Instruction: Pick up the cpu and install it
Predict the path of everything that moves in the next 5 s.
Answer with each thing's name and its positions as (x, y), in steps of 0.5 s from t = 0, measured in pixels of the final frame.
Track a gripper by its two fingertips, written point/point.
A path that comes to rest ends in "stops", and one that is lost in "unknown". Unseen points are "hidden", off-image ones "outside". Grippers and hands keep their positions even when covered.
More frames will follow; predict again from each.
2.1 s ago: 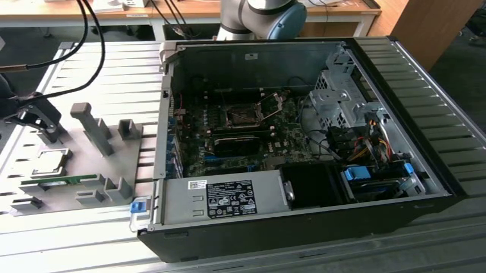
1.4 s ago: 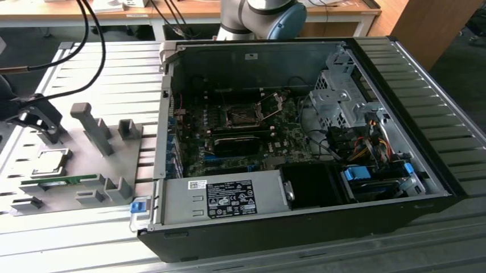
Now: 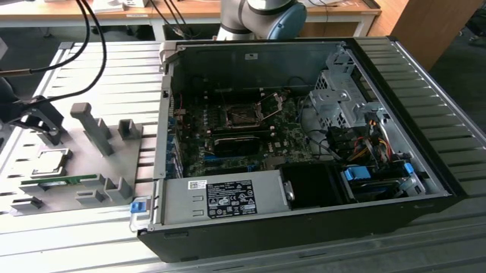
gripper: (60, 154)/(9, 159) (60, 155)/(10, 160) (61, 155)/(11, 161) (62, 156)/(12, 161) (63, 158)/(14, 163) (65, 160)/(16, 165) stops

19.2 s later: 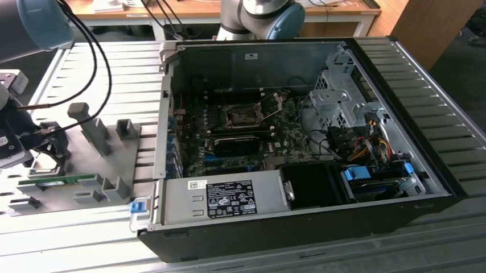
square silver CPU: (46, 162) (46, 162) (46, 162) (46, 162) (46, 162) (45, 160) (42, 158) (39, 155) (36, 153) (34, 151) (31, 149)
gripper: (66, 173)/(37, 175) (66, 173)/(38, 176) (66, 173)/(38, 176) (65, 174)/(40, 176) (64, 174)/(41, 176) (63, 173)/(41, 175) (61, 171)/(38, 173) (59, 169)/(36, 171) (57, 167)/(33, 169) (53, 164)/(29, 166) (52, 163)/(28, 165)

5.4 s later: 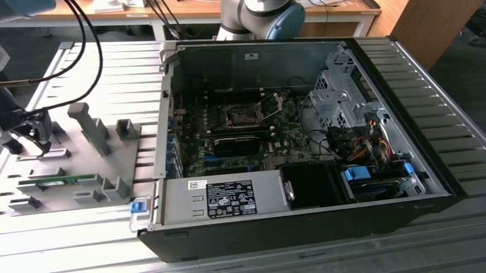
square silver CPU: (30, 147) (29, 146) (28, 145) (27, 144) (26, 143) (25, 143) (25, 142) stops
gripper: (51, 161)/(26, 164) (50, 160)/(25, 162) (49, 160)/(24, 162) (48, 159)/(23, 161) (48, 158)/(23, 160) (47, 158)/(22, 160) (47, 157)/(21, 159) stops

